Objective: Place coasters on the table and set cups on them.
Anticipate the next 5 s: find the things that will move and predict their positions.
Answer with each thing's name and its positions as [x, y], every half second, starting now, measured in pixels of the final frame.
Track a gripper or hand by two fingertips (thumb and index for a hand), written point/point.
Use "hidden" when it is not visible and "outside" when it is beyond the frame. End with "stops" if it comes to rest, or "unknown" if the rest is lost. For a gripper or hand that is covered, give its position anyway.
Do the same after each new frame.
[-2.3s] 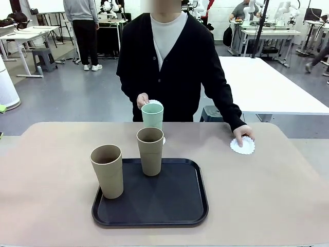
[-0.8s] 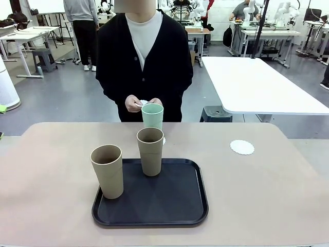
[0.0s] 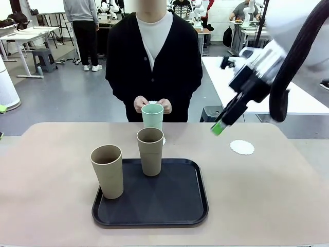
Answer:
robot's right gripper: [221, 121]/[216, 129] [206, 138]/[208, 152] [205, 136]/[206, 150] [202, 113]/[202, 127] [188, 143]/[192, 160] [182, 145]/[181, 160] [173, 146]/[172, 161] [172, 146]/[172, 161] [170, 147]/[170, 163] [166, 146]/[166, 162] [162, 148]/[162, 164]

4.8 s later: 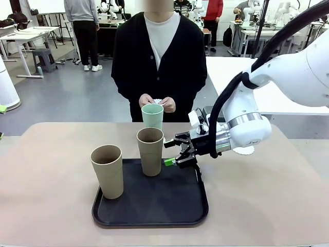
brown cup: [151, 151] [151, 151] [151, 151] [151, 151] [150, 151] [149, 149] [161, 112] [170, 105] [179, 99] [202, 91] [235, 82]
robot's right gripper: [164, 147]/[164, 163] [159, 148]/[159, 164] [156, 148]/[157, 164] [151, 147]/[150, 163] [143, 156]/[143, 157] [145, 148]/[145, 161] [156, 110]/[156, 123] [166, 104]/[165, 116] [167, 102]/[166, 115] [219, 77]/[223, 86] [248, 71]/[253, 76]

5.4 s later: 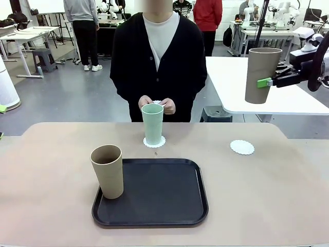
brown cup: [261, 75] [260, 84] [259, 94] [258, 103] [256, 113] [254, 119] [253, 120] [251, 123] [248, 126] [246, 129] [247, 131]
robot's right gripper: [252, 78]/[257, 84] [252, 81]/[257, 89] [248, 85]/[255, 95] [251, 103]/[257, 114] [248, 114]/[253, 124] [245, 119]/[250, 128] [245, 119]/[250, 128] [243, 124]/[248, 133] [239, 128]/[244, 137] stops

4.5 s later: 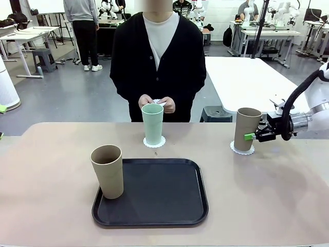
robot's right gripper: [239, 128]/[244, 137] [239, 130]/[245, 139] [239, 131]/[244, 140] [239, 130]/[246, 140] [241, 133]/[248, 144] [244, 136]/[252, 147] [255, 134]/[261, 146] [279, 126]/[281, 137] [285, 116]/[276, 127] [295, 101]/[279, 116] [296, 101]/[280, 116]

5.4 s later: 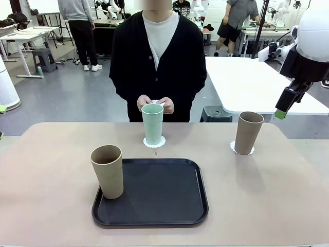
white scalloped coaster: [155, 104] [156, 103] [157, 103] [156, 103] [156, 103] [152, 104] [115, 114] [66, 147] [58, 152] stops
hand on the left: [152, 102]/[149, 106] [153, 102]/[150, 105] [154, 102]/[151, 105] [153, 102]/[150, 105] [153, 102]/[150, 106] [148, 103]/[146, 107] [112, 111]/[108, 114] [63, 143]/[56, 140] [57, 149]/[42, 146] [97, 128]/[89, 128] [148, 102]/[150, 105]
hand on the right: [157, 102]/[160, 107] [158, 102]/[161, 106] [158, 102]/[161, 105] [157, 102]/[161, 106] [157, 102]/[161, 106] [158, 103]/[161, 106] [155, 99]/[156, 104] [155, 92]/[151, 98] [153, 91]/[149, 96] [148, 94]/[146, 99] [142, 99]/[142, 103]
robot's left gripper: [5, 112]/[1, 136] [5, 112]/[1, 136] [5, 112]/[1, 136] [5, 112]/[1, 136] [5, 112]/[1, 136] [5, 112]/[1, 136] [5, 112]/[1, 136] [5, 112]/[1, 136] [5, 112]/[1, 136] [9, 94]/outside [25, 106]/[14, 98]
robot's right gripper: [295, 101]/[279, 116] [296, 103]/[279, 116] outside outside outside stops

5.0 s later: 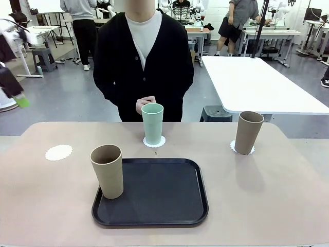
hand on the left: [148, 102]/[150, 105] [148, 102]/[150, 105] [147, 110]/[147, 115] [142, 120]/[140, 126] outside outside outside outside outside outside outside
hand on the right: [142, 99]/[142, 103] [142, 99]/[142, 104] [157, 108]/[157, 114] [176, 121]/[175, 127] outside outside outside outside outside outside outside
robot's left gripper: [25, 106]/[14, 98] [49, 147]/[44, 130] [48, 151]/[44, 133] [50, 151]/[57, 132] [59, 148]/[73, 128] [60, 163]/[73, 145] [60, 167]/[73, 149] [60, 167]/[73, 149] [60, 165]/[78, 148] [66, 169]/[82, 150] [75, 168]/[89, 150]

